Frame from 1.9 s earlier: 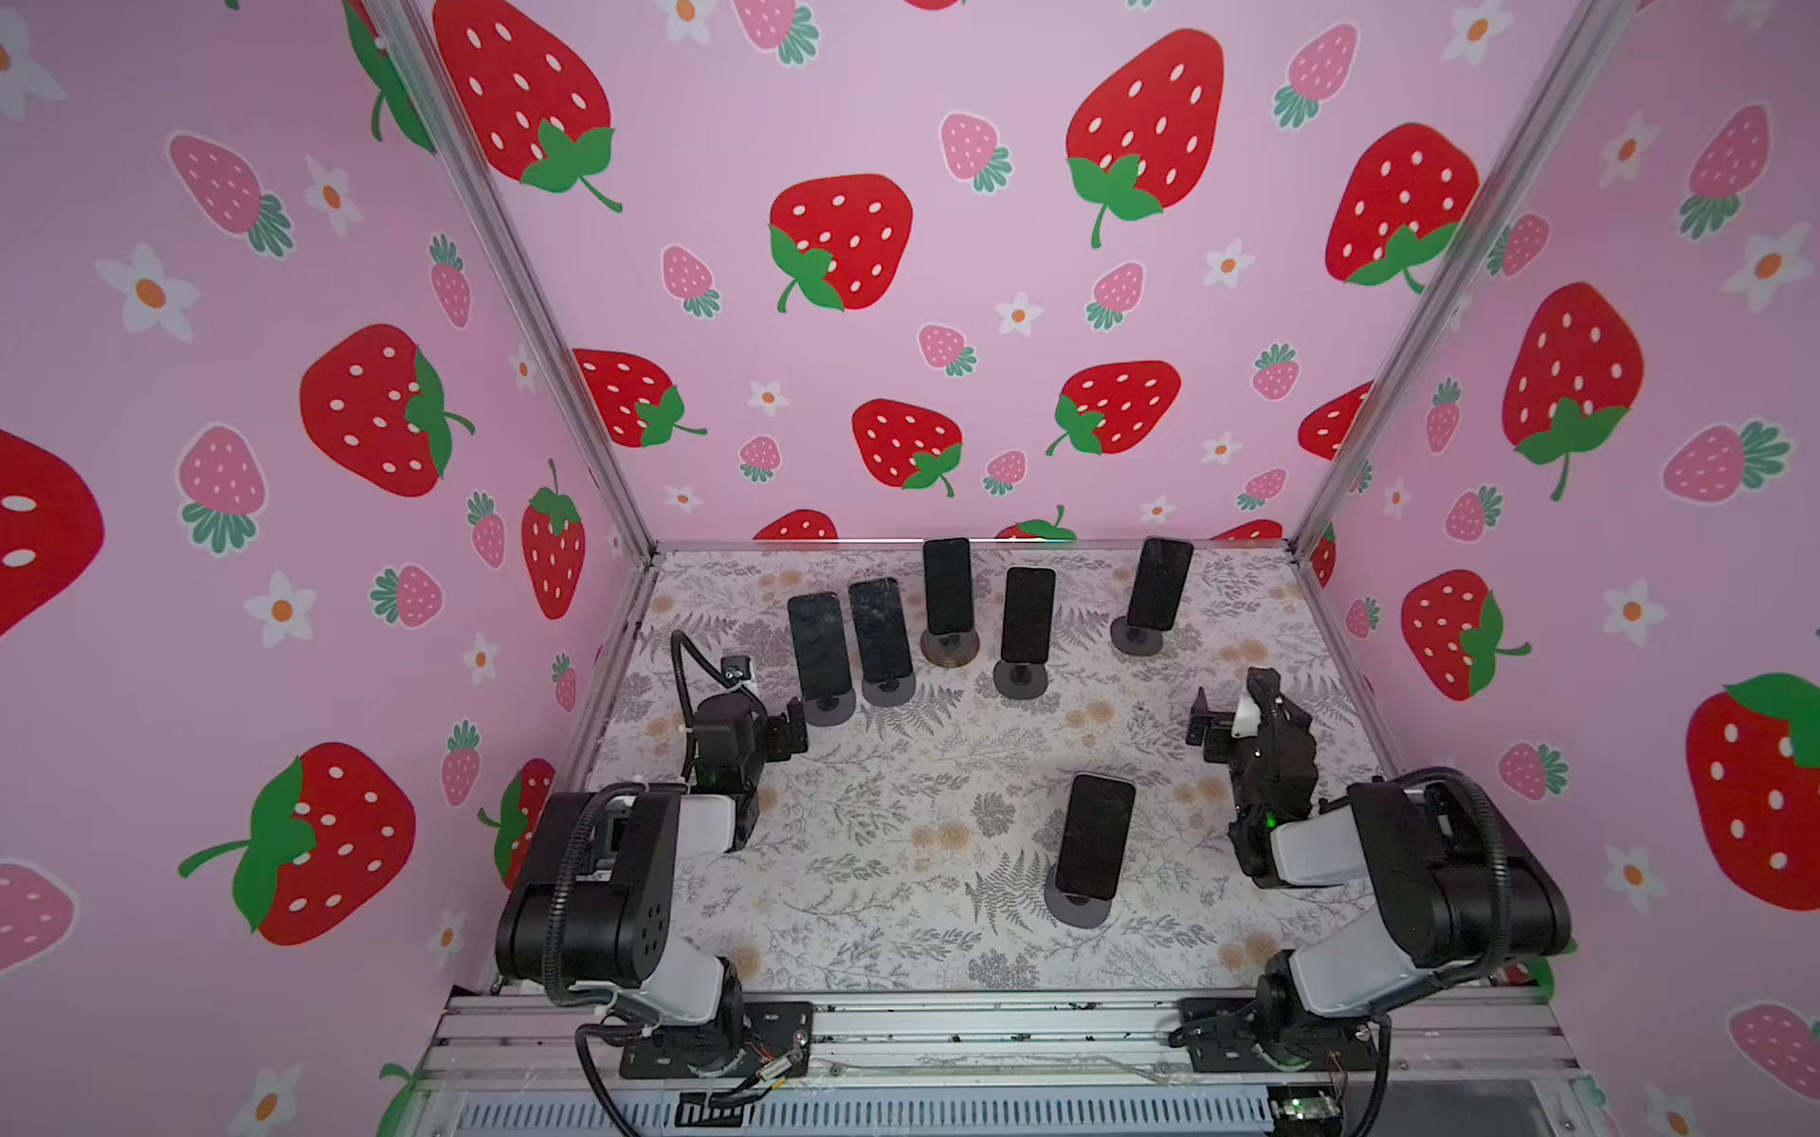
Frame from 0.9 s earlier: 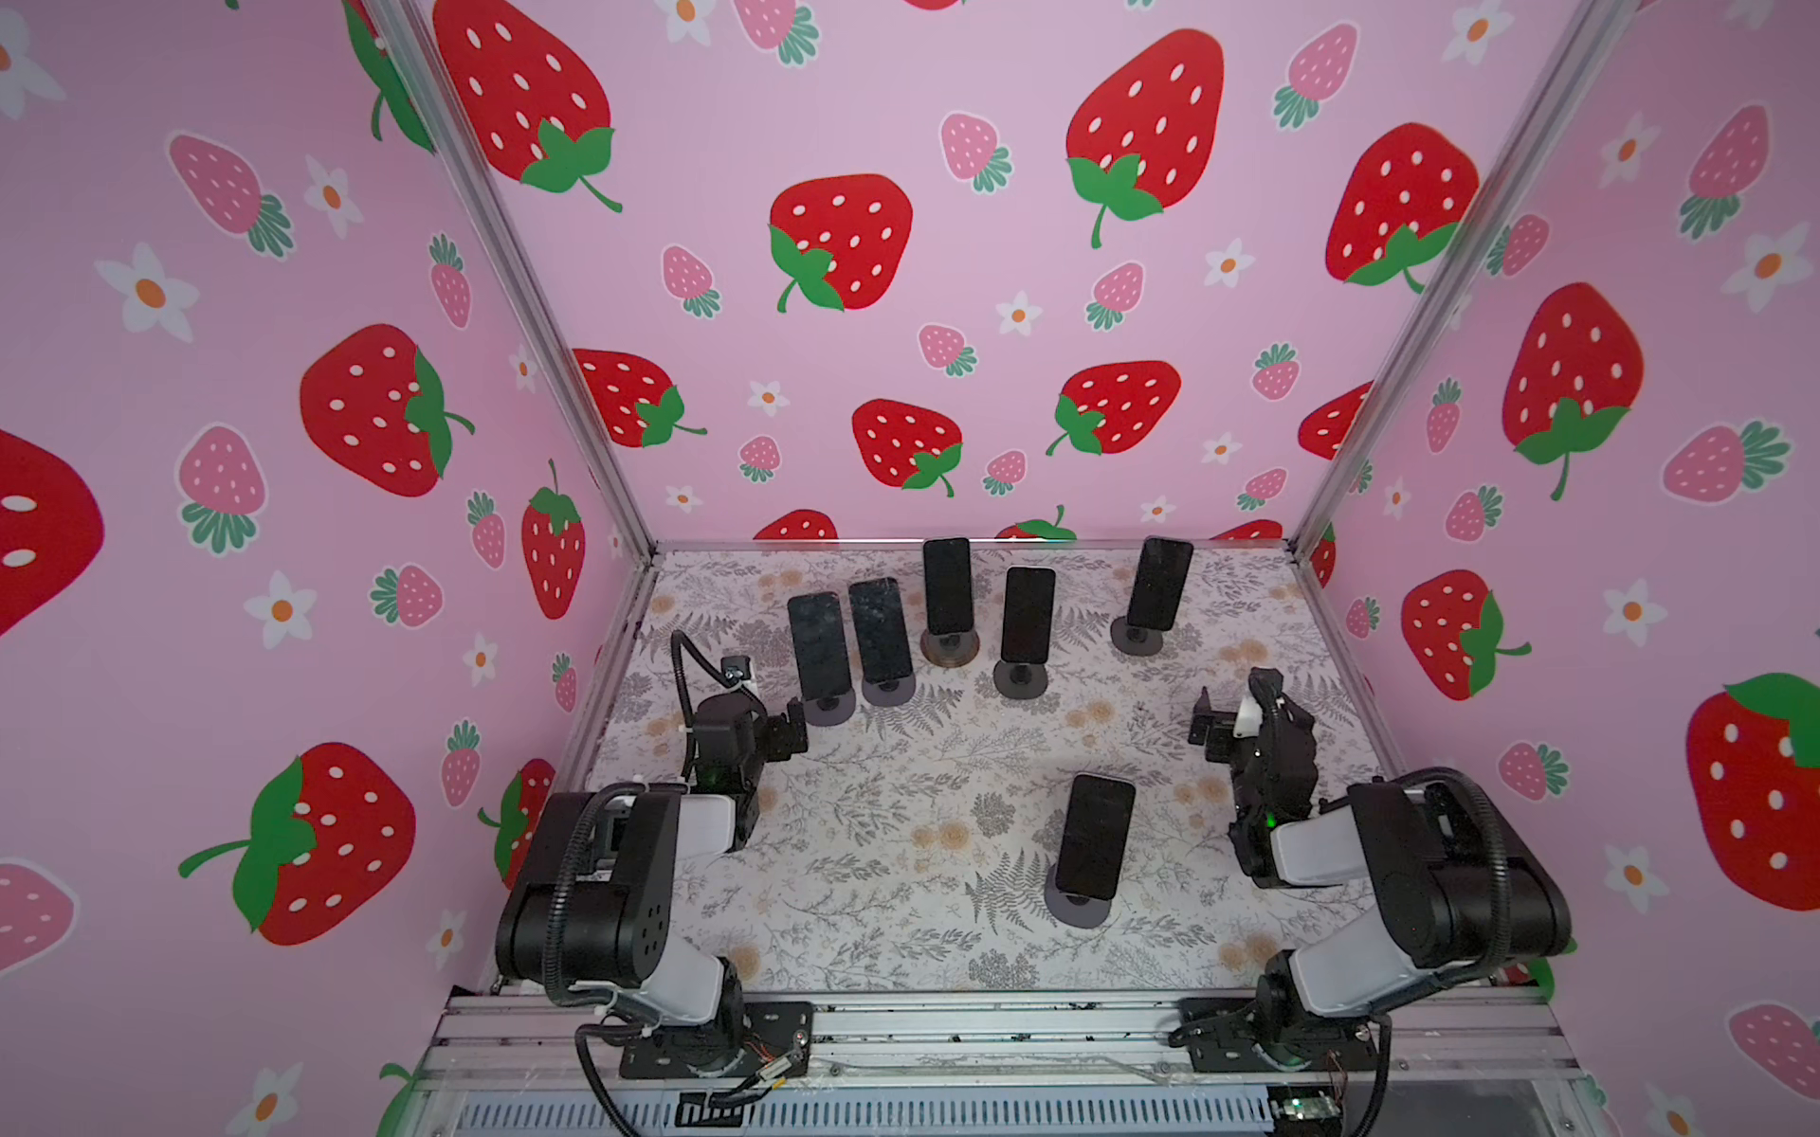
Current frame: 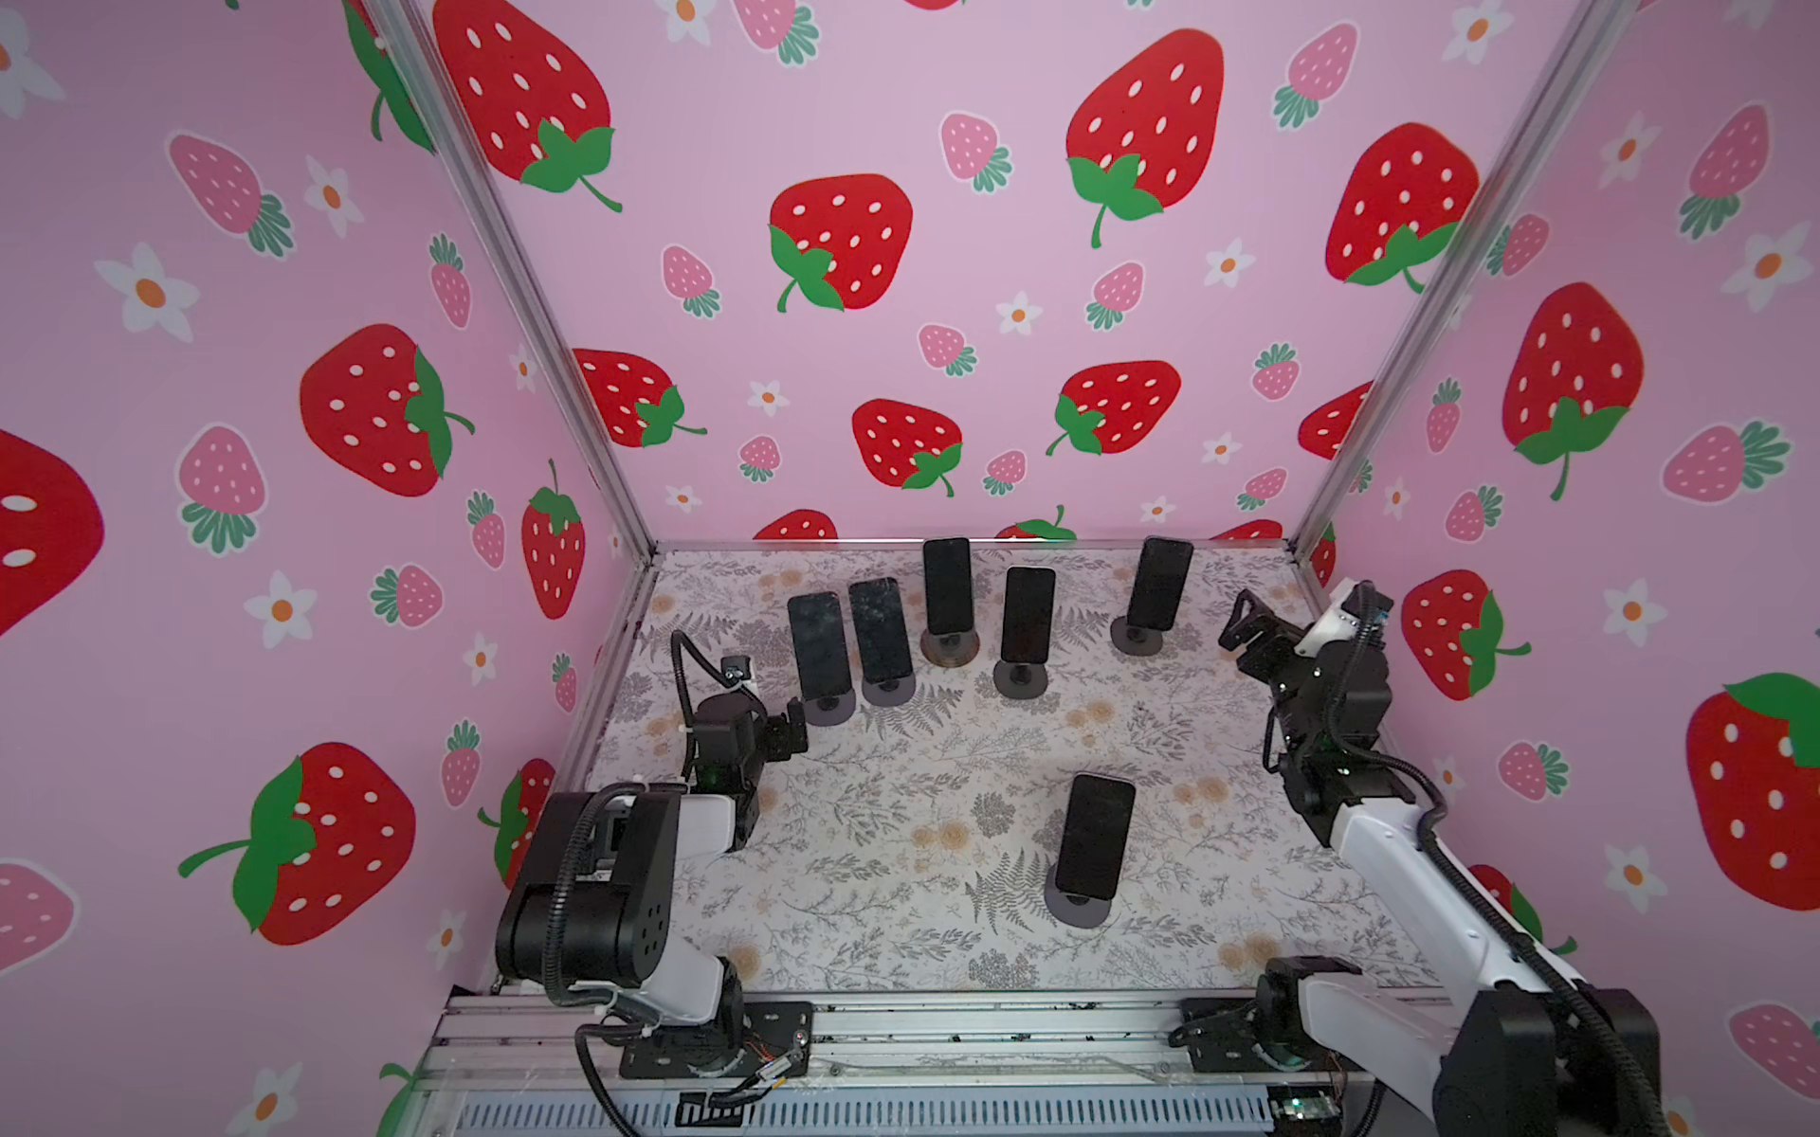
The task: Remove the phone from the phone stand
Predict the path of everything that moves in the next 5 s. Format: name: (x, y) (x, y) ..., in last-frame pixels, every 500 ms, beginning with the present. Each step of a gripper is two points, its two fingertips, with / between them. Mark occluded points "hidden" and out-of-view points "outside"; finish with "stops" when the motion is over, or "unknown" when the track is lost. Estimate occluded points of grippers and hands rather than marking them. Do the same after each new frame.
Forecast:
right gripper: (1243, 594)/(1302, 623) (1152, 651)/(1194, 625) (1081, 711)/(1126, 679) (1069, 756)/(1155, 773) (1045, 777)/(1163, 804) (1050, 792)/(1160, 815) (1052, 801)/(1160, 826) (1052, 806)/(1144, 825) (1053, 809)/(1136, 824) stops

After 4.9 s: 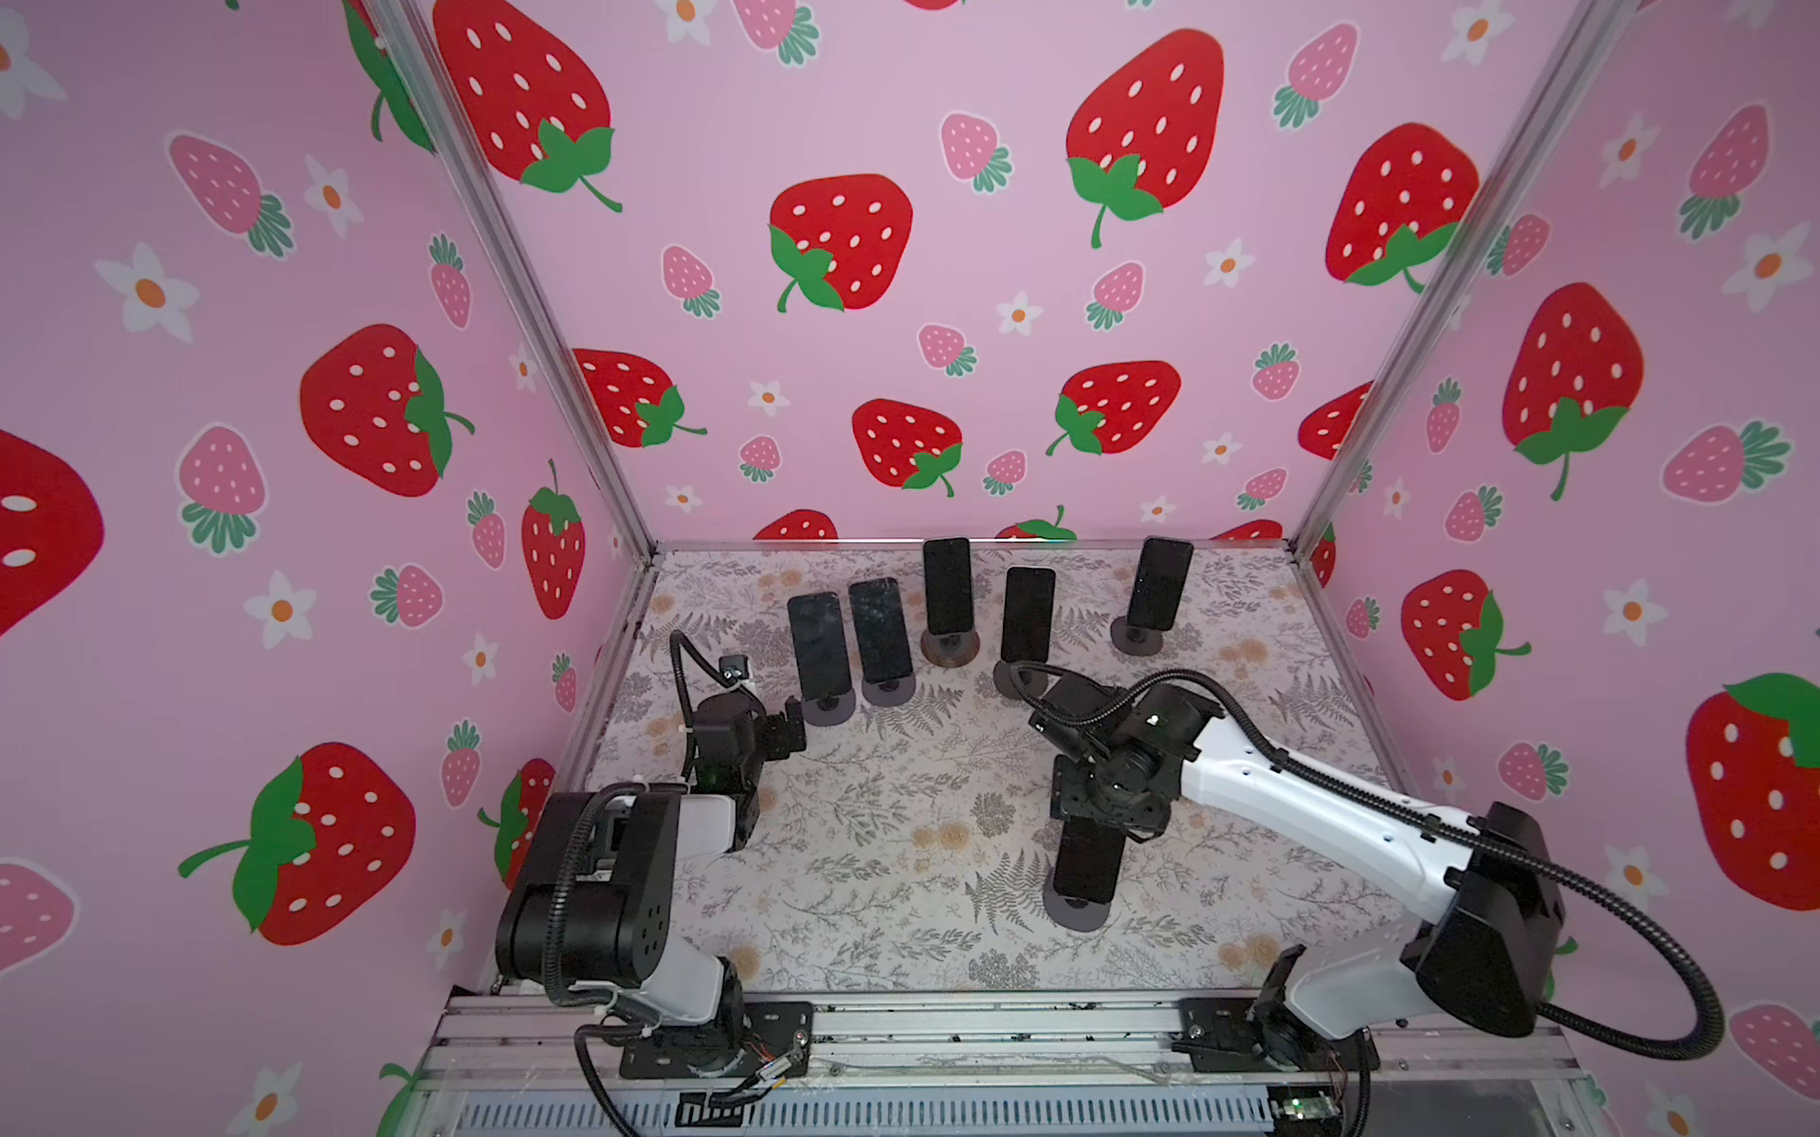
black phone: (1092, 839) (1088, 807) (1086, 767) (1077, 722) (1045, 732) (1018, 775) (1001, 805) (994, 815) (988, 816) (969, 801) (955, 789)
left gripper: (734, 702)/(796, 702) (732, 691)/(796, 691) (700, 696)/(765, 688) (676, 718)/(734, 690) (694, 727)/(749, 698) (720, 732)/(774, 704) (734, 736)/(788, 707) (746, 738)/(800, 710) stops
right gripper: (1055, 813)/(1132, 824) (1053, 785)/(1128, 797) (1055, 748)/(1126, 759) (1043, 710)/(1114, 719) (1013, 716)/(1080, 722) (984, 756)/(1049, 754) (965, 781)/(1030, 775) (957, 789)/(1022, 779) (951, 788)/(1016, 779) (935, 773)/(999, 769) (924, 759)/(987, 760)

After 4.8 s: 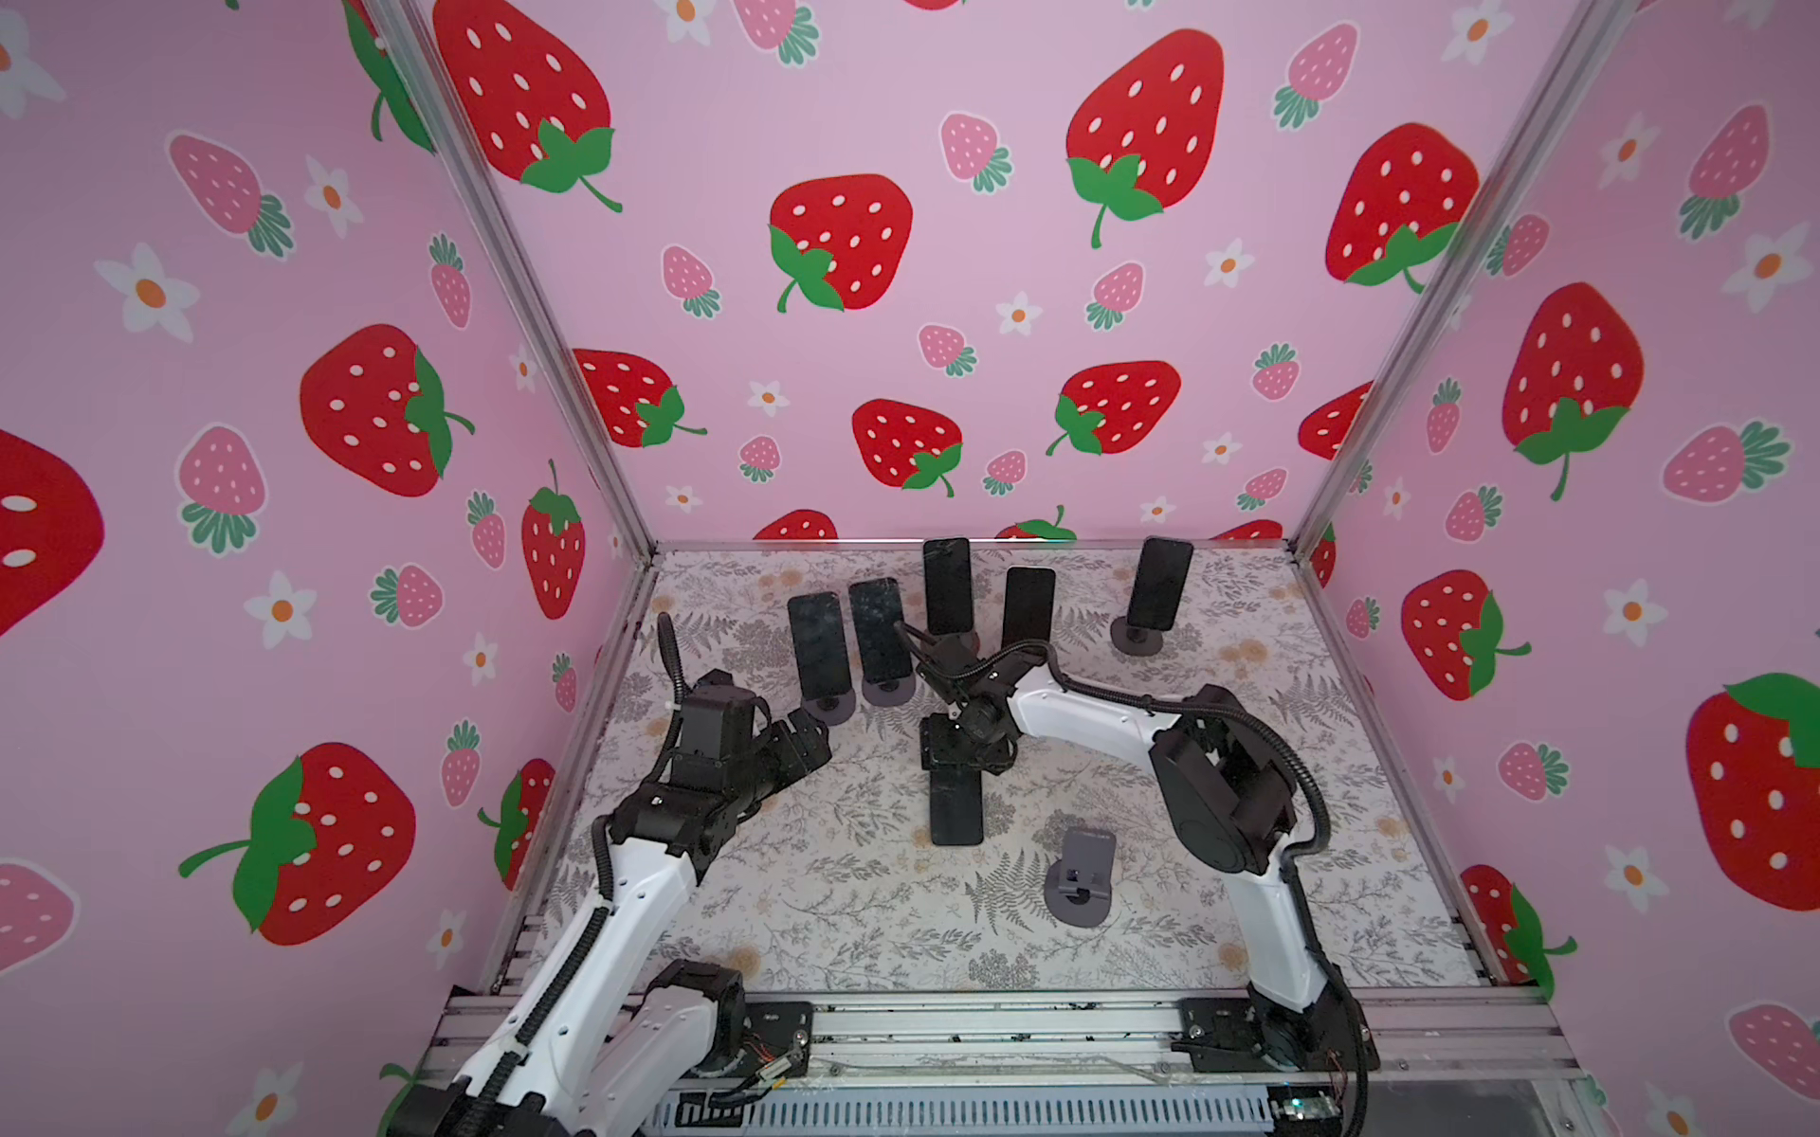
left gripper: (759, 739)/(810, 713) (758, 739)/(810, 712) (757, 739)/(810, 711) (770, 733)/(824, 711) (836, 702)/(890, 711) (870, 705)/(924, 713) (935, 735)/(975, 763) (961, 755)/(999, 792) stops
right gripper: (924, 762)/(987, 762) (923, 756)/(987, 757) (922, 750)/(987, 752) (926, 731)/(990, 736) (950, 665)/(1007, 677) (1055, 685)/(1075, 731) (1062, 748)/(1108, 789) (1064, 784)/(1113, 811) (1069, 808)/(1110, 826) (1074, 831)/(1107, 841) (1073, 833)/(1102, 840)

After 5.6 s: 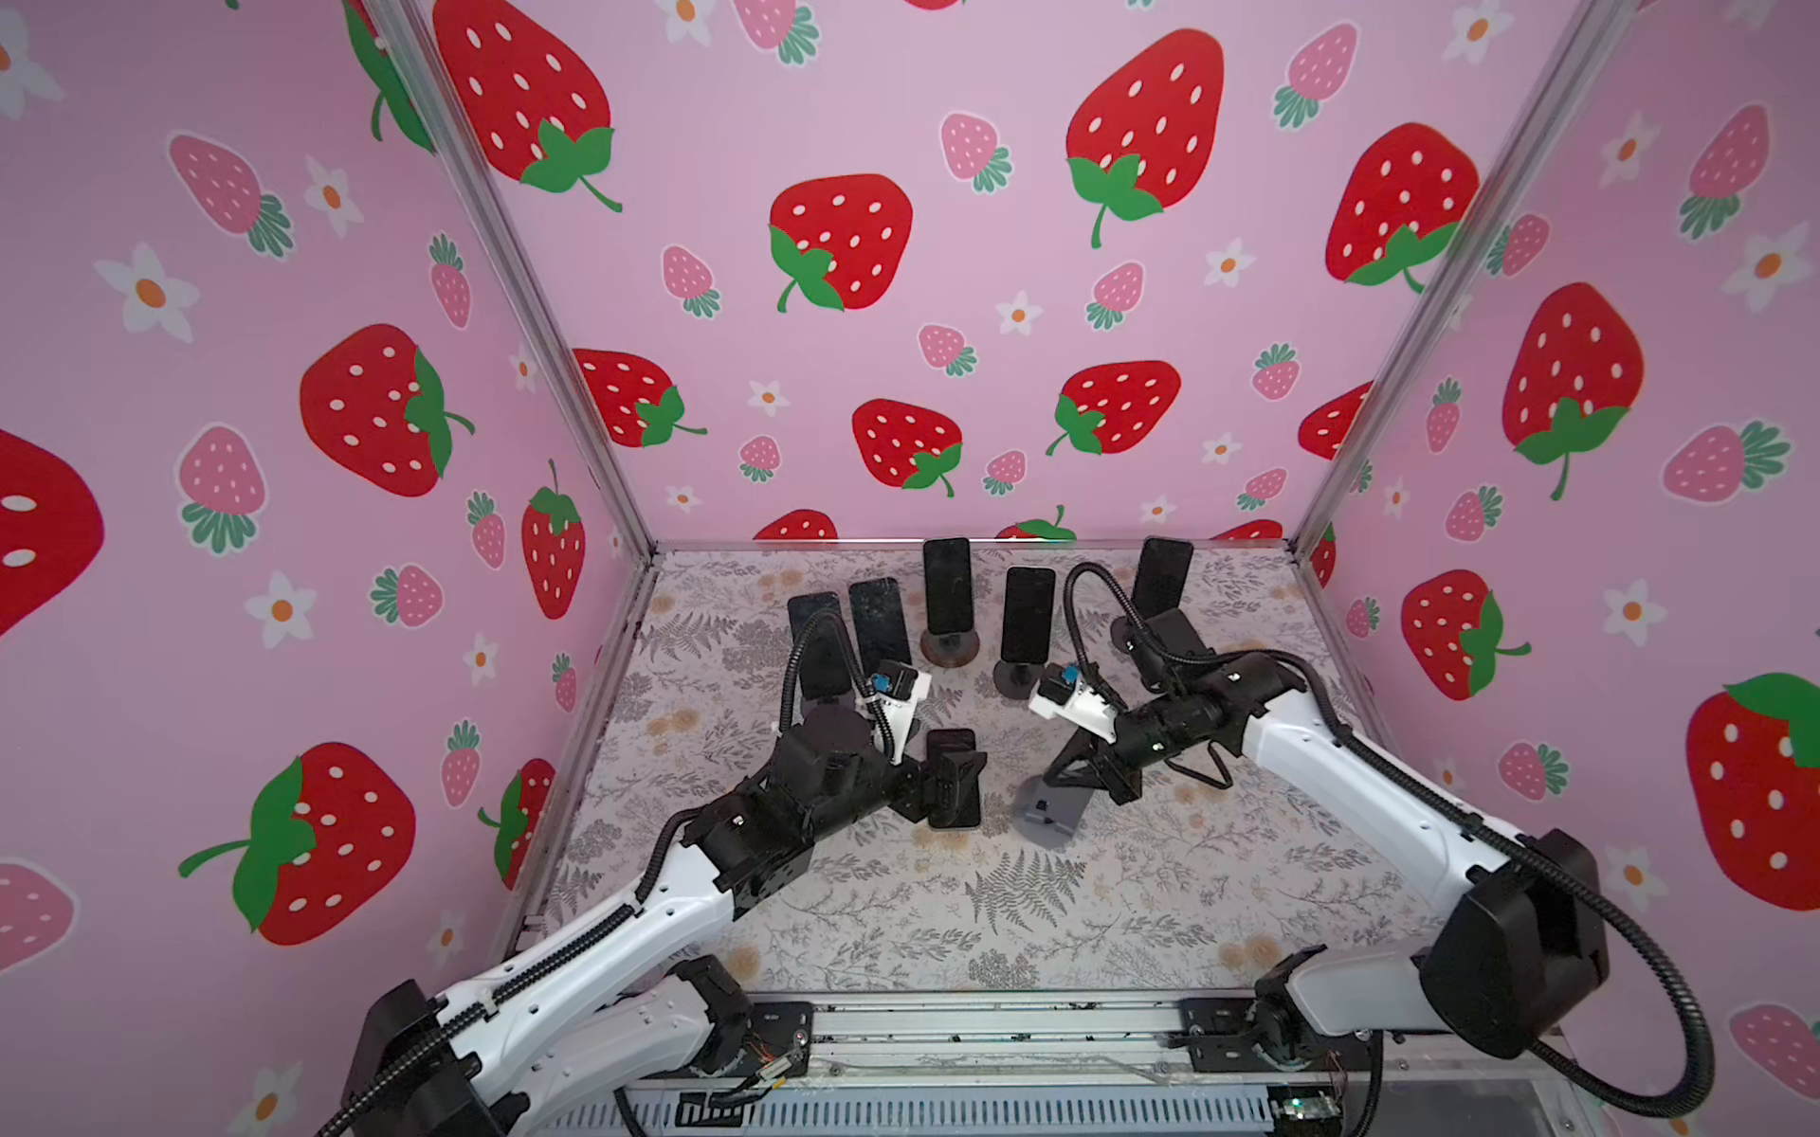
grey phone stand: (1055, 804) (1120, 696) (1122, 597) (1099, 560) (1076, 577) (1061, 596) stops
left gripper: (944, 736)/(987, 762) (853, 699)/(907, 713) (851, 695)/(911, 702) stops
right gripper: (1052, 773)/(1078, 785) (1123, 662)/(1143, 679) (1131, 568)/(1142, 585) (1109, 532)/(1117, 549) (1086, 546)/(1093, 564) (1074, 563)/(1082, 580) (1079, 548)/(1085, 572) (1087, 525)/(1091, 559) (1099, 514)/(1111, 549) (1117, 521)/(1153, 542) (1131, 531)/(1187, 543)

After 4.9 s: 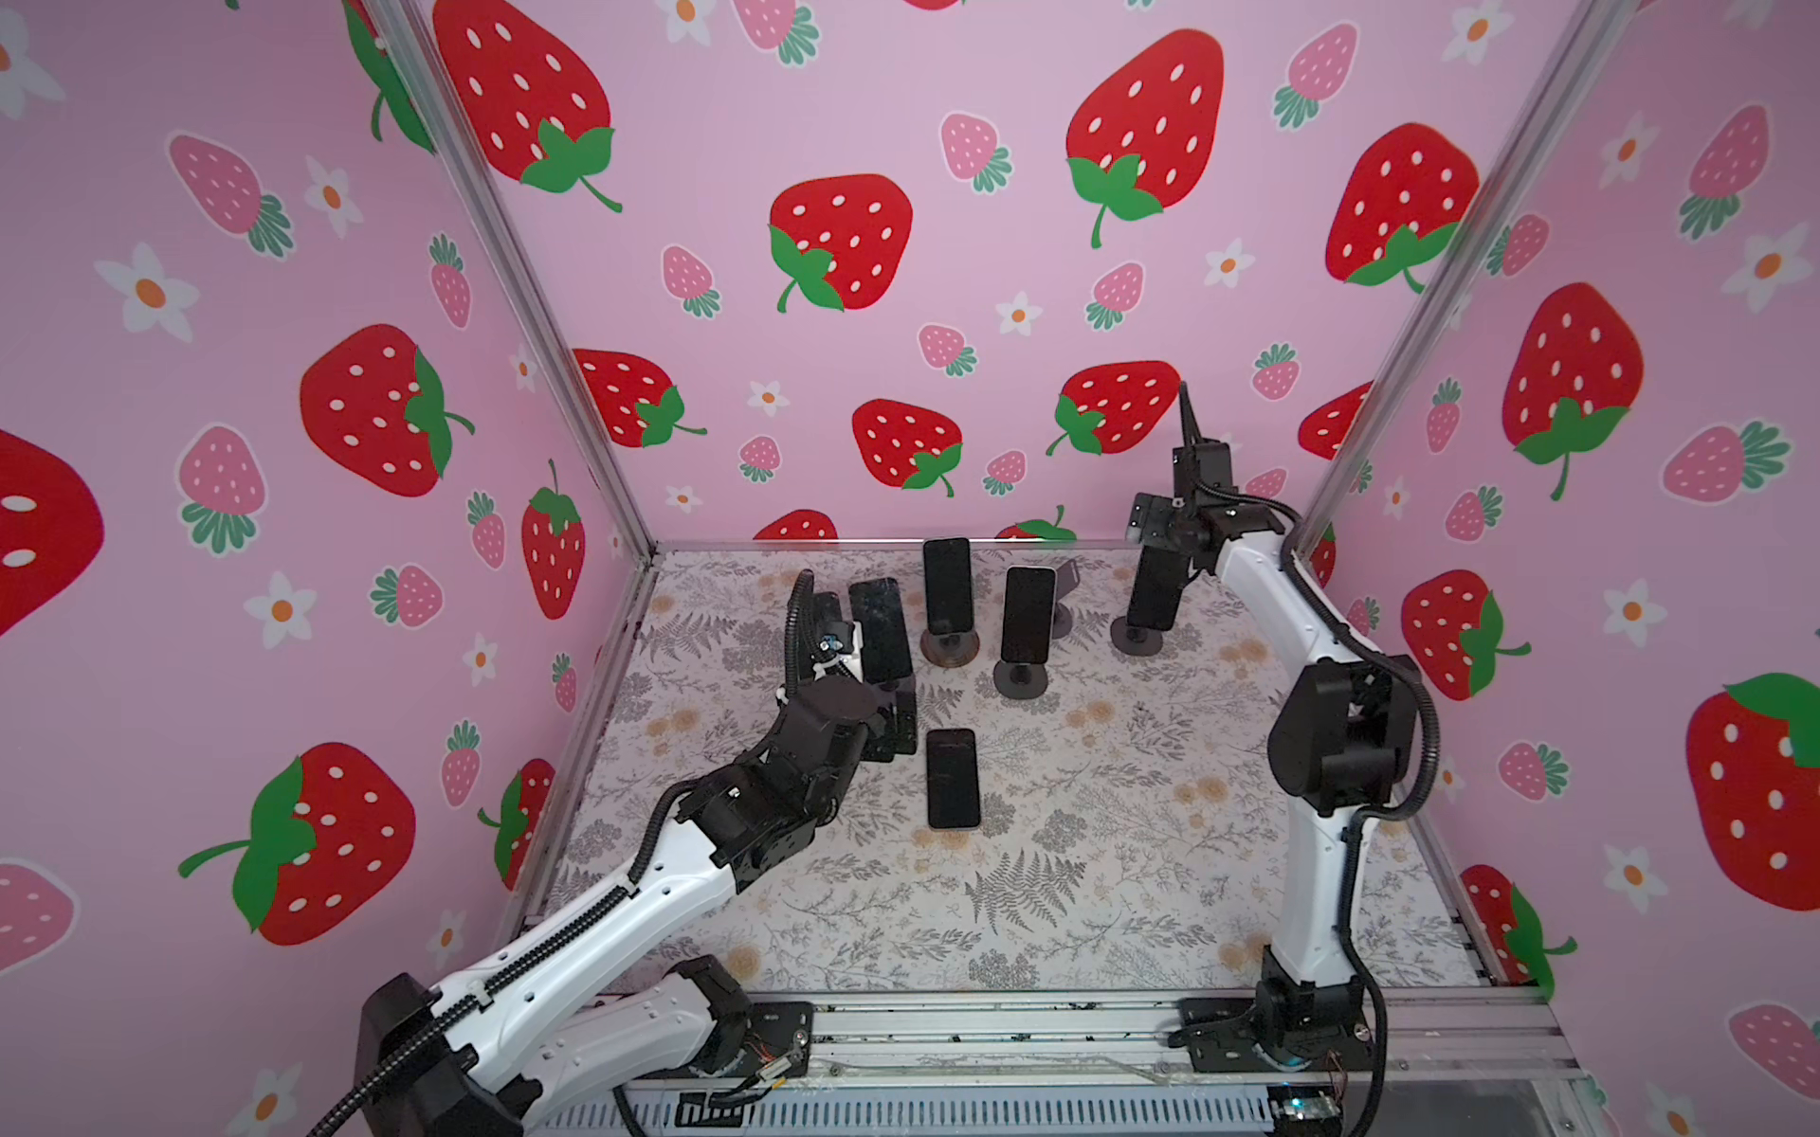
black phone: (1157, 583) (1157, 583) (1157, 583) (1159, 580) (1164, 572) (1169, 589) (1137, 646) (1072, 739) (1044, 776) stops
right gripper: (1132, 526)/(1186, 537) (1129, 551)/(1192, 566) (1127, 567)/(1188, 581) (1131, 571)/(1187, 582) (1139, 561)/(1193, 572) (1144, 578)/(1198, 587) (1110, 635)/(1166, 641) (1044, 728)/(1103, 728) (1015, 762)/(1075, 756) stops

